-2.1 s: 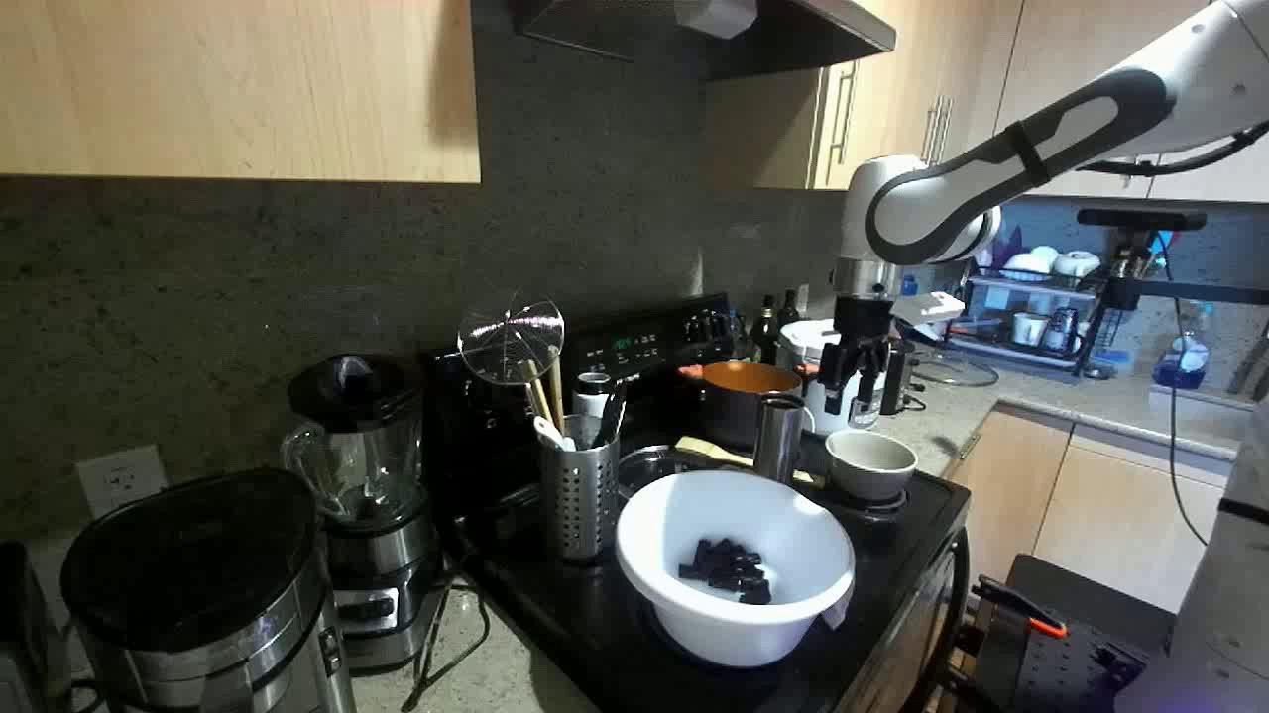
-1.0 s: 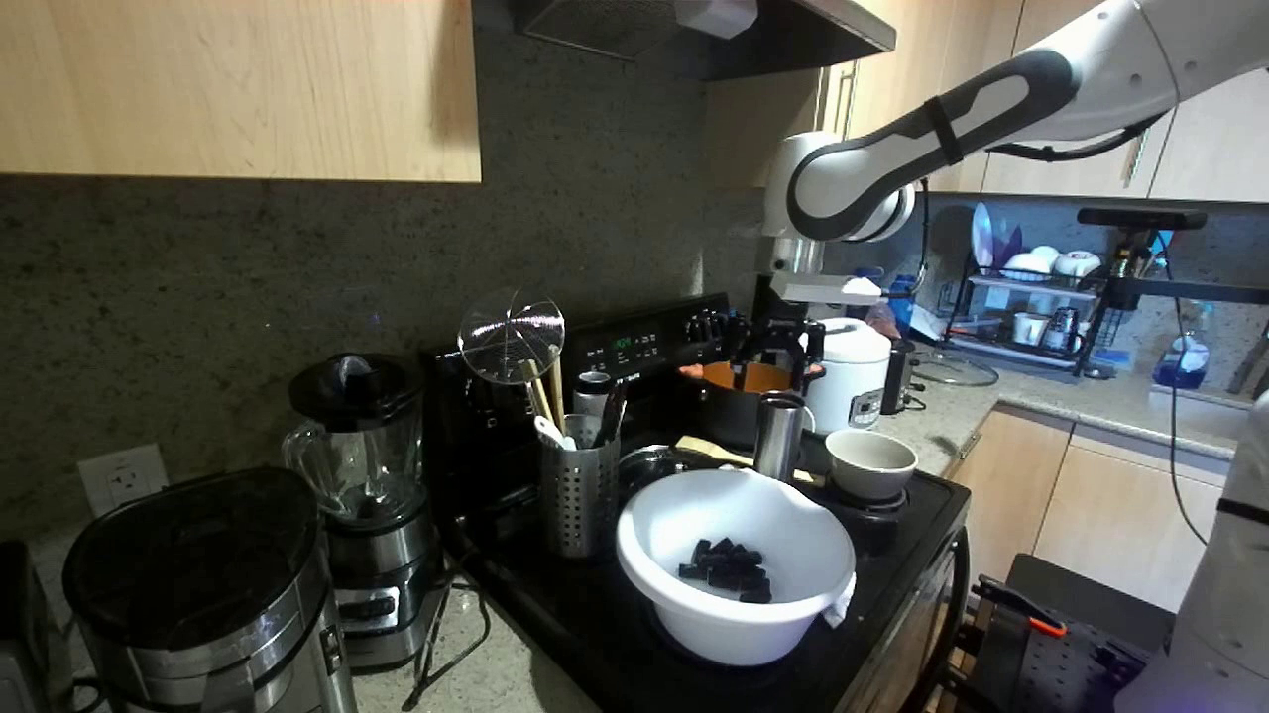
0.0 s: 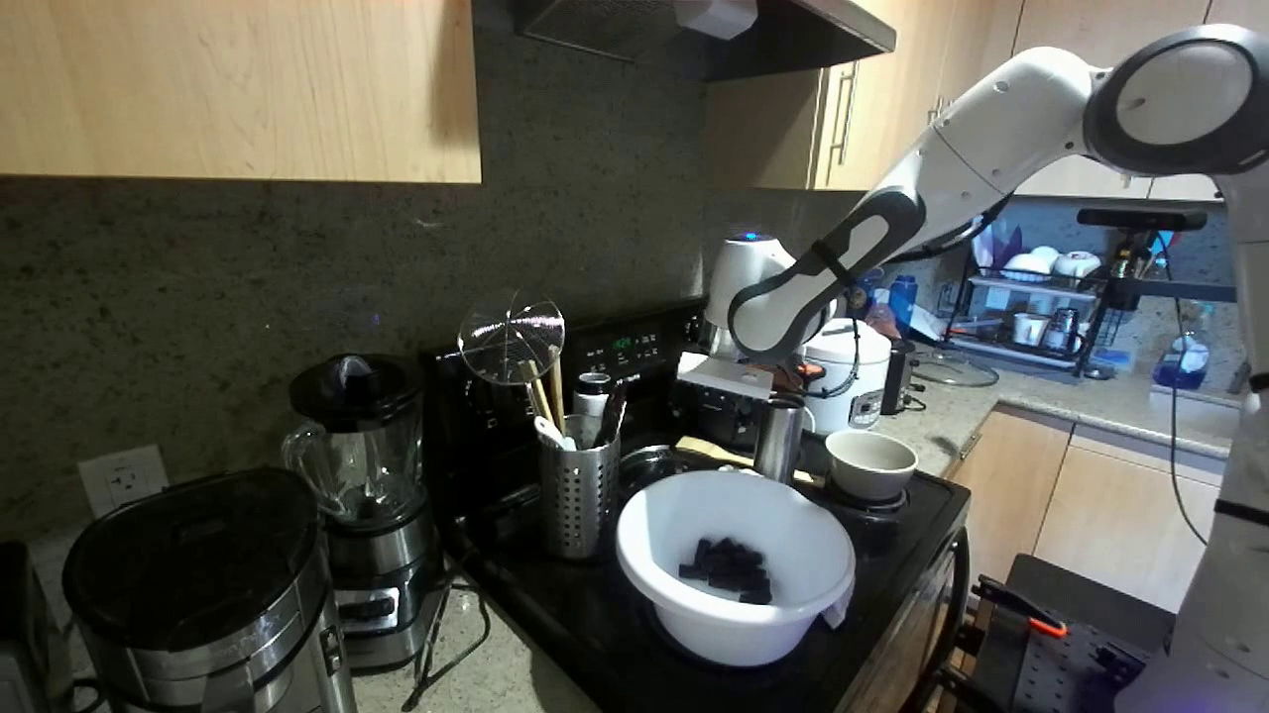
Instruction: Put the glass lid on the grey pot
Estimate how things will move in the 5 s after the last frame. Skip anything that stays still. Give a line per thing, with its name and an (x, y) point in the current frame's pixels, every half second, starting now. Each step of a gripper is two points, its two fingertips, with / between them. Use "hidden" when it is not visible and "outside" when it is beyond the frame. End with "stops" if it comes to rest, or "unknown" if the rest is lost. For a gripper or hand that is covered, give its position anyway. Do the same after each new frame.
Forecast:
glass lid: (666, 475) (666, 475) (666, 475) (668, 475) (670, 475) (671, 472) (674, 448) (679, 417) (688, 393) (713, 379) (737, 366)
gripper: (732, 439)/(683, 427) (722, 461)/(676, 448) (699, 464)/(659, 452) (683, 461)/(669, 457) (681, 460)/(674, 458) (683, 460)/(676, 458) (683, 429)/(676, 427) (683, 397)/(676, 395) (692, 362)/(685, 360) (719, 336)/(712, 334) (746, 331)/(740, 329)

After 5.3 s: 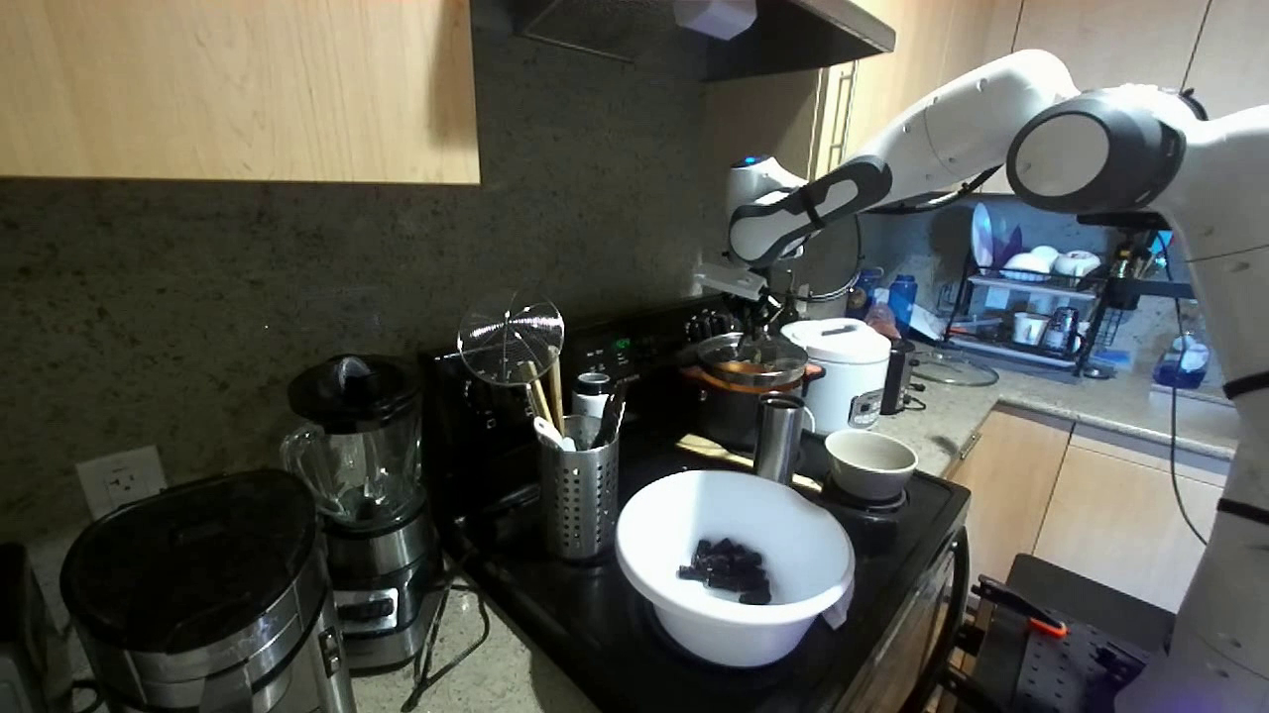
gripper: (755, 337)/(750, 335) (759, 348)/(754, 346) (758, 351)/(754, 349) (753, 344)/(749, 342) (755, 354)/(750, 352) (759, 352)/(739, 343) (750, 331)/(719, 320) (757, 311)/(716, 305) (769, 313)/(722, 310) (804, 340)/(752, 340) (854, 377)/(798, 375)

